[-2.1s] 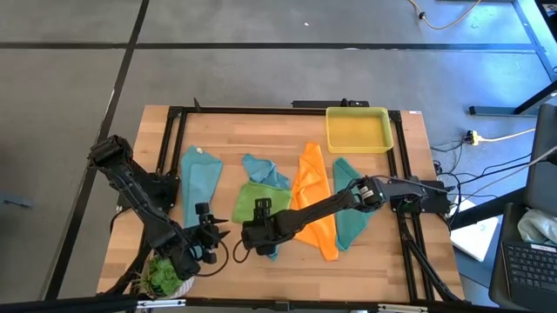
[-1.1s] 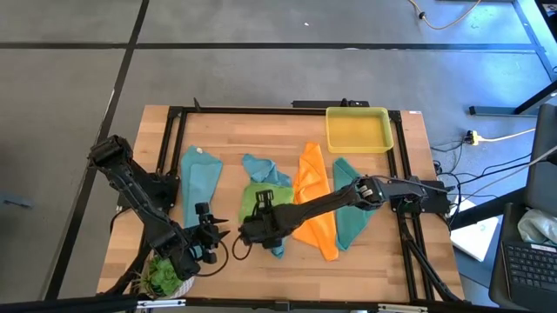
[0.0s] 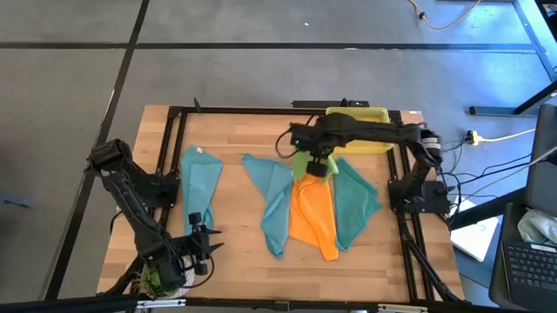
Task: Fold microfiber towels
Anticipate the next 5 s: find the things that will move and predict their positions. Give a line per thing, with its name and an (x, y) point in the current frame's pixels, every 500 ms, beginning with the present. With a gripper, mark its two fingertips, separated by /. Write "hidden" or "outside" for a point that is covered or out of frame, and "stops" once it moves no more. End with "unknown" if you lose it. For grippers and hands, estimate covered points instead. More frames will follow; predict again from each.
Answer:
green towel: (314, 164) (329, 145) (344, 130) (352, 129) (358, 128) stops
robot's left gripper: (222, 234)/(223, 243) (224, 226)/(226, 236) (226, 223)/(228, 232) (226, 223)/(228, 232) (229, 217)/(232, 226) (228, 218)/(231, 227) (229, 216)/(233, 225) (237, 206)/(241, 215) (241, 200)/(245, 208) (256, 178)/(257, 187) (260, 153)/(262, 161)
robot's right gripper: (318, 151)/(318, 151) (337, 128)/(337, 127) (350, 114)/(351, 114) (357, 118)/(357, 117) (356, 116)/(356, 115) (357, 114)/(362, 104) (324, 134)/(327, 126) (299, 181)/(299, 172) (290, 189)/(290, 180) (289, 178)/(291, 171) (294, 185)/(297, 182)

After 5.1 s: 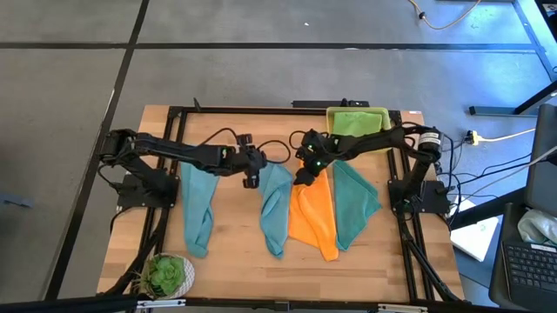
light blue towel: (272, 200) (271, 200) (270, 199) (270, 199) (270, 199) (272, 198) (277, 197) (280, 197) (282, 204) (282, 210) (291, 218)
robot's left gripper: (260, 153)/(262, 162) (260, 154)/(260, 162) (260, 159)/(260, 168) (259, 163)/(260, 172) (259, 163)/(259, 172) (255, 161)/(256, 169) (255, 157)/(256, 166) (263, 163)/(262, 172) (273, 169)/(270, 180) (281, 191)/(275, 201) (278, 200)/(273, 211)
robot's right gripper: (294, 184)/(297, 181) (290, 180)/(294, 177) (287, 178)/(290, 175) (284, 177)/(288, 174) (283, 179)/(283, 178) (295, 181)/(296, 180) (307, 181)/(307, 181) (308, 183)/(308, 183) (308, 203)/(308, 203) (292, 216)/(292, 215) (308, 258)/(308, 258)

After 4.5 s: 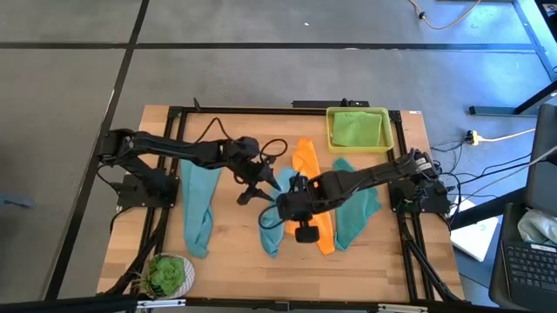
light blue towel: (282, 210) (291, 218) (298, 228) (297, 229) (291, 223) (285, 217) (269, 202) (257, 192) (256, 191) stops
robot's left gripper: (281, 191)/(275, 201) (278, 200)/(273, 211) (295, 187)/(290, 198) (275, 215)/(269, 225) (263, 237)/(257, 247) (248, 237)/(243, 248) (246, 230)/(241, 241) (244, 230)/(241, 242) (240, 232)/(238, 244) (233, 230)/(233, 241) (231, 226)/(232, 236)
robot's right gripper: (292, 216)/(292, 215) (308, 258)/(308, 258) (321, 282)/(321, 281) (328, 279)/(328, 278) (335, 253)/(335, 252) (288, 209)/(288, 209) (248, 158)/(248, 158) (244, 134)/(246, 126) (281, 178)/(279, 167) (271, 191)/(269, 182) (275, 182)/(275, 171)

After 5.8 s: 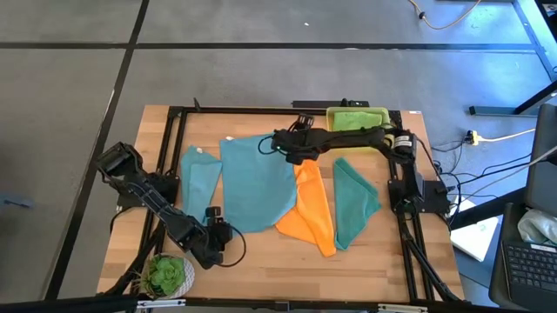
robot's left gripper: (229, 229)/(230, 240) (227, 229)/(227, 240) (230, 231)/(230, 237) (228, 233)/(228, 239) (229, 230)/(229, 238) (231, 229)/(230, 236) (231, 230)/(230, 237) (231, 230)/(230, 237) (239, 224)/(238, 231) (245, 229)/(245, 237) (244, 230)/(244, 237)
robot's right gripper: (296, 138)/(299, 128) (291, 189)/(291, 177) (298, 205)/(299, 193) (302, 204)/(303, 193) (292, 212)/(294, 200) (289, 215)/(291, 204) (289, 225)/(289, 213) (287, 228)/(287, 216) (283, 229)/(284, 217) stops

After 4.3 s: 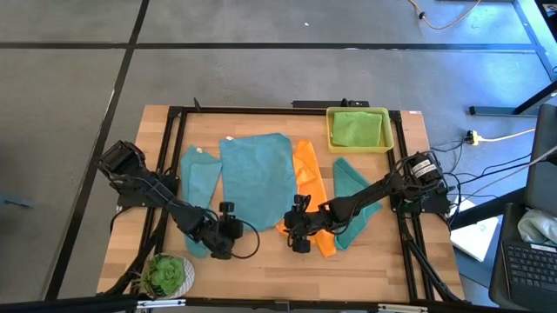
light blue towel: (257, 182) (257, 182) (257, 182) (257, 181) (257, 180) (257, 176) (257, 173) stops
robot's left gripper: (242, 227)/(242, 234) (243, 230)/(243, 237) (237, 232)/(237, 239) (231, 229)/(231, 236) (235, 214)/(235, 214) (235, 193)/(235, 193) (237, 184)/(237, 184) (237, 181)/(237, 181) (236, 184)/(236, 184) stops
robot's right gripper: (284, 231)/(284, 220) (285, 232)/(285, 221) (285, 229)/(285, 218) (286, 228)/(286, 217) (276, 228)/(277, 215) (269, 228)/(270, 216) (260, 216)/(264, 202) (251, 217)/(256, 202) (266, 204)/(271, 195) (289, 200)/(295, 192) (300, 196)/(307, 188)

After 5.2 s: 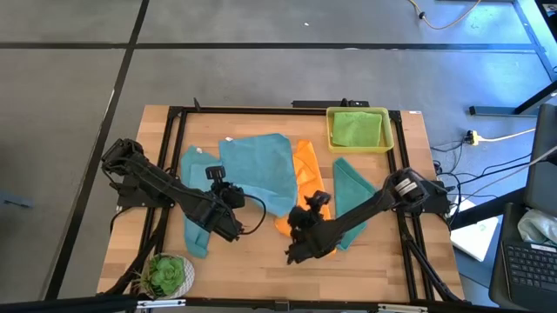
robot's right gripper: (300, 206)/(305, 196) (275, 222)/(278, 210) (273, 215)/(280, 204) (284, 210)/(288, 199) (282, 197)/(282, 195) (278, 184)/(277, 175) (285, 204)/(282, 191) (284, 194)/(282, 185) (284, 193)/(281, 187) (283, 191)/(282, 191) (277, 197)/(277, 195)

